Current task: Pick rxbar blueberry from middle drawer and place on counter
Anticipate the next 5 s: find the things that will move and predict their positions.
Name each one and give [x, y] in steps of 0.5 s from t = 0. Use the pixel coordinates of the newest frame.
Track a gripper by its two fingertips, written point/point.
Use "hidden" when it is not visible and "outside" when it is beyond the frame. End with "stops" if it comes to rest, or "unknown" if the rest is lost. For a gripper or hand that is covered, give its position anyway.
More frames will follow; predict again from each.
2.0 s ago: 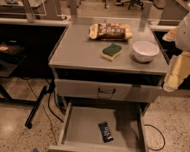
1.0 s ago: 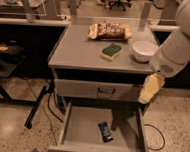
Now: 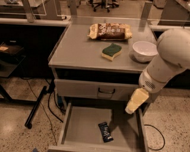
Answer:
robot gripper with yellow fingers: [128, 112]/[143, 80] [121, 125]/[136, 95] [119, 129]/[134, 100] [117, 130]/[133, 102] [115, 130]/[132, 105] [112, 129]/[130, 107] [106, 127]/[126, 108] [104, 133]/[124, 114] [103, 138]/[123, 121] [102, 138]/[121, 122] [98, 140]/[118, 125]

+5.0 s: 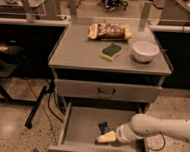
dark blue rxbar blueberry: [106, 132] [106, 132] [106, 132] [106, 132] [106, 132] [106, 132] [106, 132] [106, 132] [106, 132] [99, 130] [93, 127]
robot gripper with yellow fingers: [98, 140]/[118, 125] [97, 139]/[116, 124] [95, 138]/[115, 124] [94, 136]/[113, 122] [95, 135]/[113, 122] [94, 134]/[112, 121] [92, 133]/[111, 121] [93, 133]/[111, 121] [93, 134]/[111, 122] [99, 135]/[109, 129] [102, 136]/[107, 132]

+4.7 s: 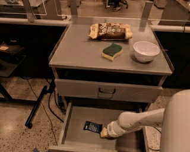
robot gripper with yellow fingers: [101, 136]/[108, 132] [102, 136]/[106, 133] [103, 136]/[106, 133] [101, 136]/[107, 131] [97, 135]/[110, 126] [91, 133]/[111, 122] [91, 127]/[110, 116] [91, 121]/[110, 109] [88, 124]/[107, 112] [87, 129]/[104, 117] [86, 131]/[103, 119]

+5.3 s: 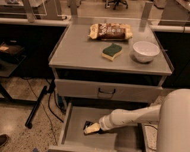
dark blue rxbar blueberry: [93, 127] [93, 127] [93, 127] [93, 127] [93, 127] [93, 127] [93, 127] [93, 127] [93, 127] [92, 128] [87, 133]
robot gripper with yellow fingers: [85, 132]/[101, 119] [84, 131]/[101, 119] [84, 129]/[102, 118] [83, 128]/[100, 117] [80, 129]/[98, 117] [79, 130]/[96, 119] [78, 134]/[95, 122] [80, 133]/[95, 123] [83, 131]/[95, 124] [88, 128]/[93, 126] [89, 129]/[91, 127]

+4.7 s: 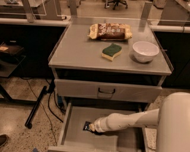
dark blue rxbar blueberry: [92, 128] [85, 136] [82, 138] stops
robot gripper with yellow fingers: [89, 127]/[93, 126] [88, 129]/[91, 127] [88, 128]/[91, 126] [93, 125]/[95, 123] [106, 123]/[108, 121] [128, 133]/[130, 131] [151, 144]/[153, 142] [166, 150]/[168, 148] [164, 140]/[166, 137] [160, 124]/[162, 122] [154, 108]/[156, 106]

